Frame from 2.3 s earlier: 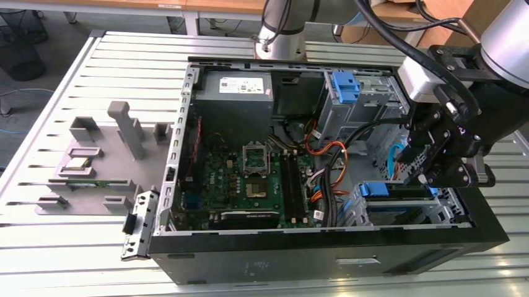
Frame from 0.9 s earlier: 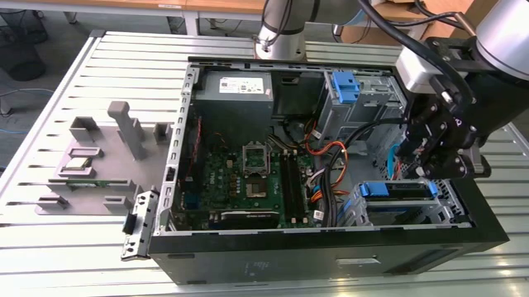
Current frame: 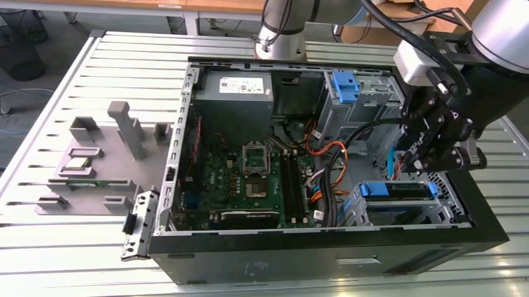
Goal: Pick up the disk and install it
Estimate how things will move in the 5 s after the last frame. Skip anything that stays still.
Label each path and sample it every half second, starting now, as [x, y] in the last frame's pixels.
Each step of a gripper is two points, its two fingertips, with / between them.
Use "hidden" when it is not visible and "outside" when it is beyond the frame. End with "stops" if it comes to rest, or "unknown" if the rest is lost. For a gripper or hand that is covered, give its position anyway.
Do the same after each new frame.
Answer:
gripper: [402, 148]/[410, 168] [407, 147]/[415, 167] [412, 147]/[420, 167] [412, 146]/[420, 166] [412, 145]/[421, 165] [413, 144]/[421, 164] [414, 143]/[422, 163] [414, 144]/[423, 164] [413, 147]/[421, 167] stops

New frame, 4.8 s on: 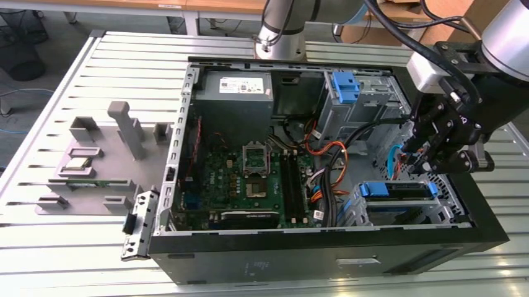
gripper: [410, 150]/[418, 170] [410, 150]/[418, 170] [411, 154]/[416, 166] [413, 158]/[414, 162] [413, 158]/[414, 162] [411, 159]/[412, 163] [410, 161]/[412, 165] [412, 164]/[414, 167] [414, 166]/[416, 170] [414, 168]/[416, 172] [411, 170]/[412, 174]

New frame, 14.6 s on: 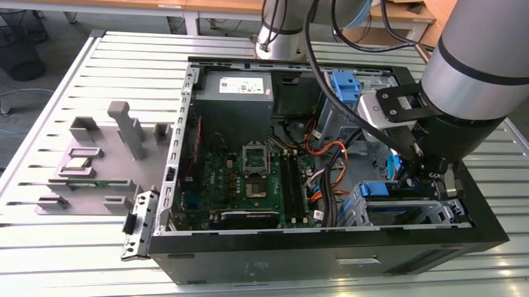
gripper: [406, 179]/[408, 183] [406, 180]/[407, 184] [405, 181]/[407, 184] [405, 181]/[407, 185] [404, 179]/[407, 186] [404, 178]/[408, 187] [407, 175]/[411, 184] [410, 171]/[414, 180] [413, 168]/[417, 176] [411, 168]/[415, 177] [399, 169]/[403, 178]

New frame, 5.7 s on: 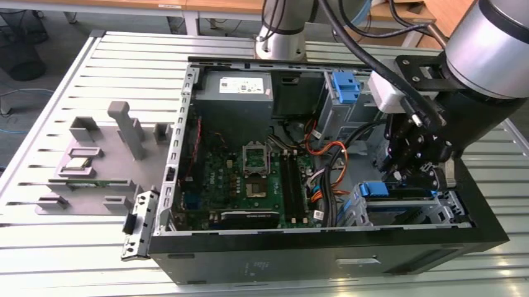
gripper: [388, 170]/[391, 179] [389, 170]/[392, 179] [399, 170]/[403, 179] [411, 170]/[415, 179] [417, 169]/[421, 178] [421, 169]/[425, 178] [421, 169]/[425, 178] [422, 168]/[426, 177] [423, 168]/[427, 176] stops

